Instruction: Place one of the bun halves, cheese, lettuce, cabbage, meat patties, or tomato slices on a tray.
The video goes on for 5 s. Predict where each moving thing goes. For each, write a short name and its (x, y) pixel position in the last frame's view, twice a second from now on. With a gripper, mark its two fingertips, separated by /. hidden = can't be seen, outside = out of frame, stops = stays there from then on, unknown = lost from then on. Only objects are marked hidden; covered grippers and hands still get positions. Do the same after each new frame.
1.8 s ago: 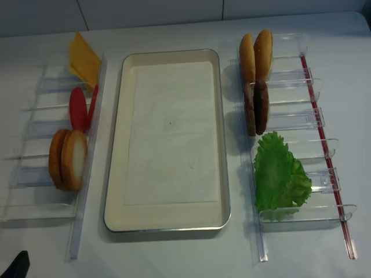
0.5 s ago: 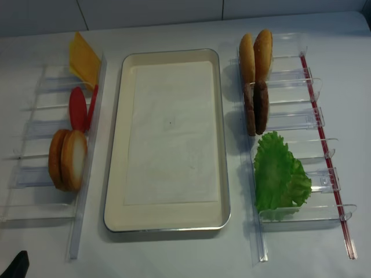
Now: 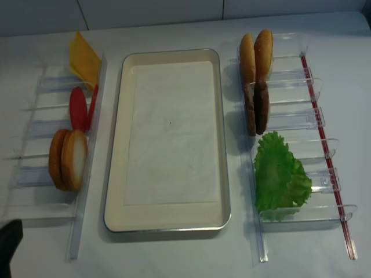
bun half with pale cut face: (74, 160) (74, 160) (74, 160) (74, 160) (74, 160) (74, 160) (74, 160) (72, 147) (85, 138) (118, 140) (155, 145)
black gripper: (19, 221)/(16, 233) (56, 173)/(45, 187) (83, 136)/(67, 152) (90, 126)/(73, 144) (93, 127)/(75, 144) (94, 129)/(75, 145) (94, 131)/(75, 146) (85, 120)/(70, 134) (86, 117)/(75, 128) (112, 122)/(103, 131) (147, 129)/(140, 136)

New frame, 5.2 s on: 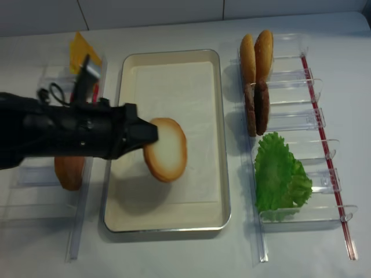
bun half with pale cut face: (165, 149) (166, 154) (166, 158) (165, 160) (164, 163) stops
black gripper: (157, 134)/(150, 141) (160, 138)/(153, 145) (163, 142)/(153, 149) (166, 147)/(151, 154) (167, 149)/(147, 158) (157, 145)/(139, 151) (146, 142)/(131, 145) (128, 116)/(114, 124) (96, 73)/(81, 89) (66, 57)/(43, 72) (34, 68)/(20, 92)

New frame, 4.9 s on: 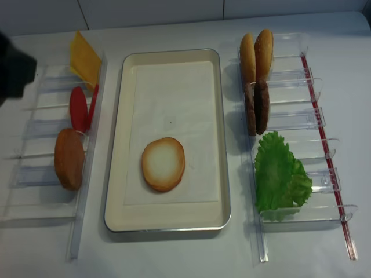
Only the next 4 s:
black gripper: (34, 68)/(20, 92) outside (2, 240)/(0, 251) (18, 252)/(15, 262) (31, 262)/(28, 271) (30, 259)/(27, 269) (25, 256)/(23, 265) (16, 251)/(15, 260) (16, 250)/(14, 259)

